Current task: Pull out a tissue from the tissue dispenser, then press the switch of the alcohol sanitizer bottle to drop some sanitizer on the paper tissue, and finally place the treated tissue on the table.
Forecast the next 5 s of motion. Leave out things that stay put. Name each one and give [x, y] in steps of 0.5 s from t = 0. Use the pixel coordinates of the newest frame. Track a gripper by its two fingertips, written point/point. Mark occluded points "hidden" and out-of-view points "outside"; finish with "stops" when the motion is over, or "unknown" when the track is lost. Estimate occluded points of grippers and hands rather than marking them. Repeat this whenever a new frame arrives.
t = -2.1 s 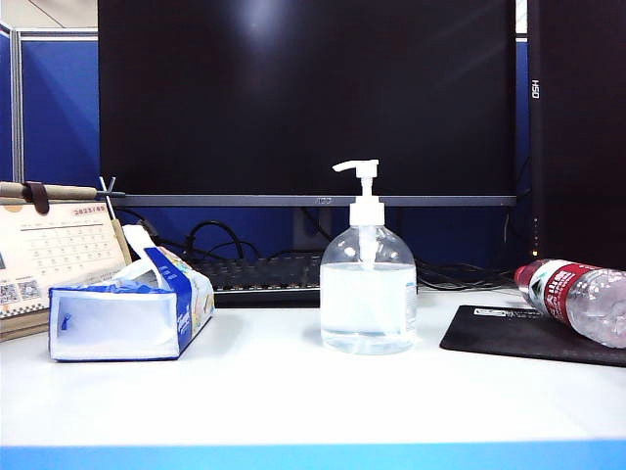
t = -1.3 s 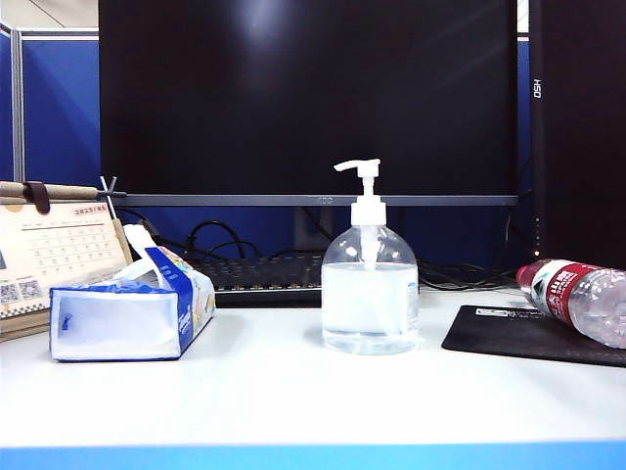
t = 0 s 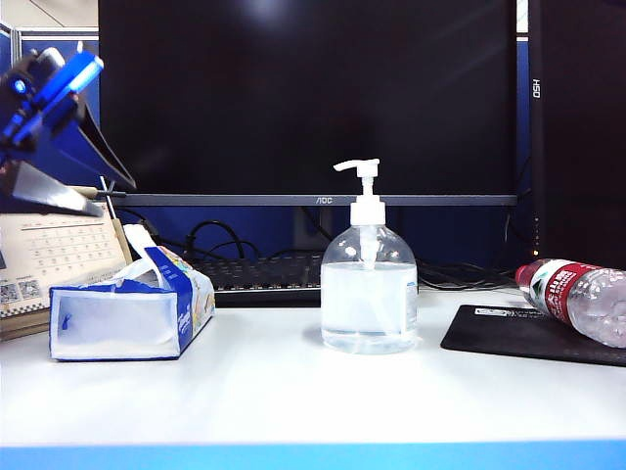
white paper tissue: [139, 257] [139, 257] [140, 262] [140, 262] [137, 262] [138, 270] [144, 264] [133, 218] [92, 175] [54, 147] [132, 123]
blue tissue pack: [132, 307] [132, 307] [132, 307] [132, 307] [132, 307] [133, 310] [135, 308] [130, 287] [137, 273] [108, 315] [108, 315]
robot's left gripper: [98, 212]/[130, 185] [122, 238]/[154, 210] [115, 281]/[150, 255] [112, 279]/[147, 257] [101, 283]/[137, 262] [125, 292]/[159, 268] [152, 297]/[154, 296] [160, 192]/[162, 190] [97, 151]/[99, 151] [39, 87]/[41, 86] [159, 52]/[160, 50]
robot's right gripper: outside outside outside outside outside outside outside/[553, 4] outside/[553, 3] outside outside outside/[529, 7]

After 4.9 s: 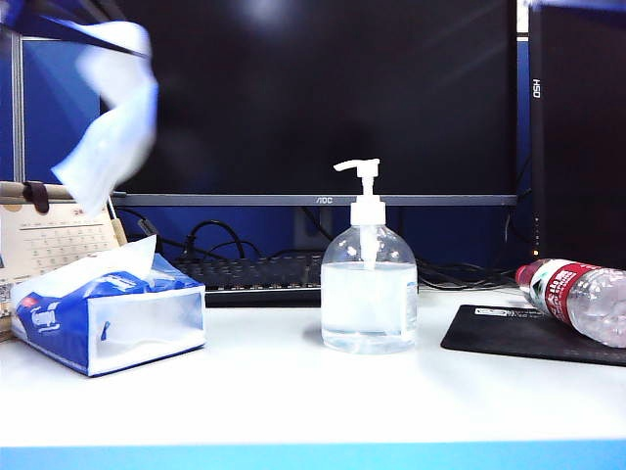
white paper tissue: [112, 117] [248, 158] [322, 209] [338, 226] [302, 232] [319, 226] [322, 218] stops
robot's left gripper: [136, 48]/[137, 46] [237, 108]/[238, 105] [315, 130]/[316, 128] [337, 168]/[338, 166] [298, 161]/[298, 160] [318, 168]/[319, 166] [322, 156]/[322, 155] stops
robot's right gripper: outside outside/[514, 31] [455, 2]/[474, 43] [448, 12]/[465, 54] [384, 44]/[398, 83] [380, 86]/[382, 90] [377, 129]/[378, 133] [376, 125]/[378, 129] [367, 108]/[368, 112] [339, 126]/[340, 130] [341, 141]/[343, 144]

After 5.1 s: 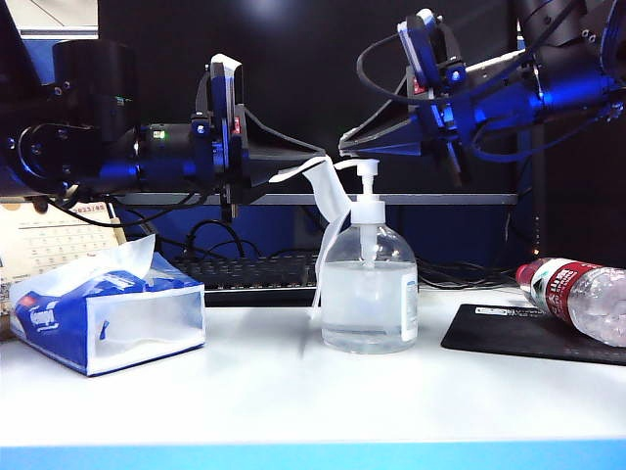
white paper tissue: [326, 219] [325, 220] [322, 221] [323, 222] [321, 226] [315, 242] [314, 248] [308, 258] stops
robot's left gripper: [327, 158]/[327, 156] [327, 158]/[327, 156] [322, 159]/[322, 157] [322, 159]/[322, 157] [321, 163]/[321, 161] [332, 182]/[333, 180] [336, 208]/[336, 207] [332, 215]/[333, 213] [333, 207]/[333, 206] stops
robot's right gripper: [341, 143]/[343, 147] [339, 130]/[341, 133] [343, 148]/[345, 150] [343, 151]/[345, 154] [344, 153]/[346, 156] [342, 152]/[344, 155] [351, 152]/[353, 154] [381, 164]/[383, 167] [362, 154]/[363, 157] [359, 166]/[361, 169] [354, 158]/[355, 161]

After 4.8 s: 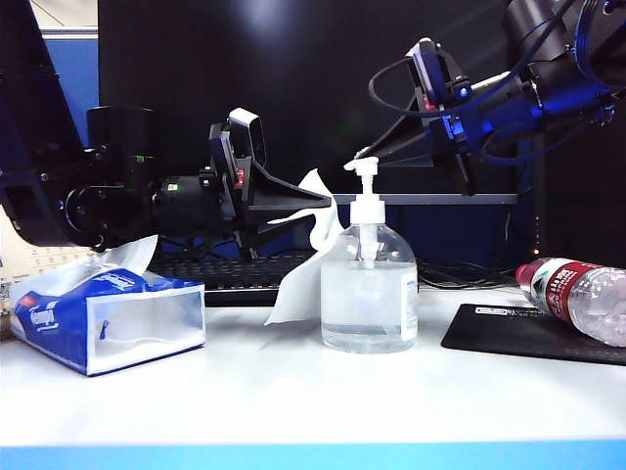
white paper tissue: [308, 255] [301, 253] [302, 245] [308, 243] [311, 242] [313, 238] [312, 244] [314, 238] [311, 249] stops
robot's left gripper: [334, 206]/[334, 205] [334, 206]/[334, 205] [320, 191]/[319, 189] [337, 184]/[337, 182] [338, 180]/[337, 178] [344, 178]/[344, 177] [346, 179]/[345, 177] [344, 183]/[343, 182] [347, 207]/[347, 205] [348, 202]/[348, 201] [349, 199]/[349, 198]
robot's right gripper: [356, 162]/[358, 165] [347, 154]/[349, 157] [346, 148]/[347, 152] [345, 146]/[346, 150] [345, 147]/[346, 150] [345, 149]/[346, 153] [346, 160]/[347, 163] [356, 110]/[357, 114] [357, 117]/[358, 121] [357, 143]/[358, 146] [355, 150]/[357, 153]

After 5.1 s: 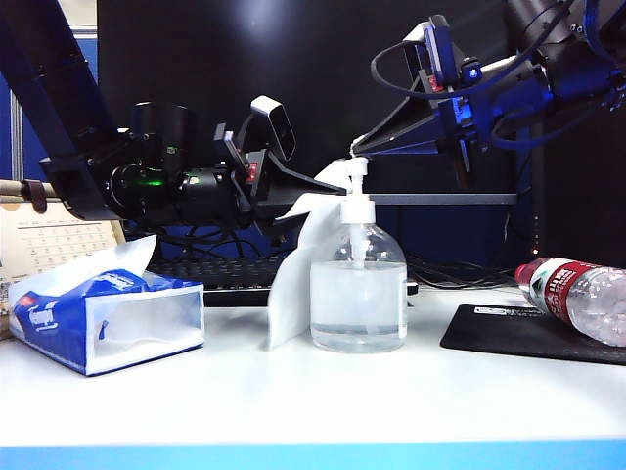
white paper tissue: [312, 253] [311, 253] [310, 253] [309, 250] [307, 250] [305, 250] [303, 251] [295, 251] [276, 251] [236, 222] [150, 106]
robot's left gripper: [349, 198]/[349, 197] [349, 197]/[348, 196] [348, 197]/[348, 195] [347, 191]/[346, 190] [342, 189]/[341, 188] [342, 189]/[341, 188] [342, 189]/[341, 188] [329, 190]/[328, 188] [308, 190]/[307, 188] [229, 172]/[228, 171] [142, 22]/[142, 20]
robot's right gripper: [354, 151]/[356, 155] [354, 153]/[355, 156] [352, 156]/[354, 159] [352, 158]/[353, 161] [352, 159]/[353, 162] [350, 173]/[351, 176] [350, 173]/[351, 176] [352, 160]/[354, 163] [358, 106]/[359, 109] [406, 41]/[407, 45] outside

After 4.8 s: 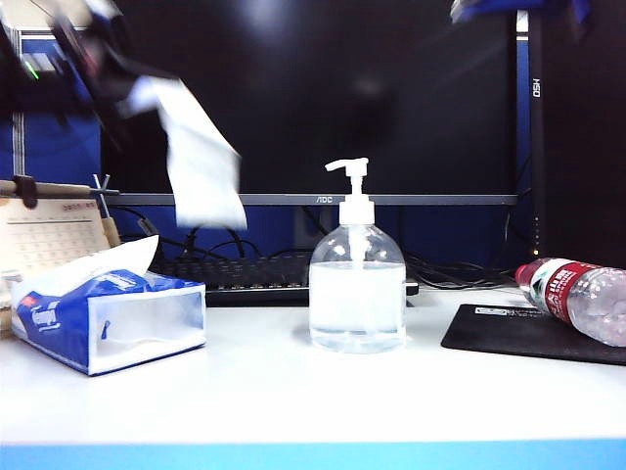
white paper tissue: [192, 152] [83, 36] [21, 113] [2, 162] [3, 186] hidden [29, 189] [29, 291] [29, 335] [23, 342] [14, 347]
robot's left gripper: [185, 94]/[185, 92] outside outside outside outside outside outside outside outside outside outside
robot's right gripper: [461, 5]/[463, 8] outside outside outside outside outside [573, 126]/[576, 130] [578, 222]/[582, 225] [572, 168]/[576, 171] [577, 171]/[580, 174] [590, 213]/outside

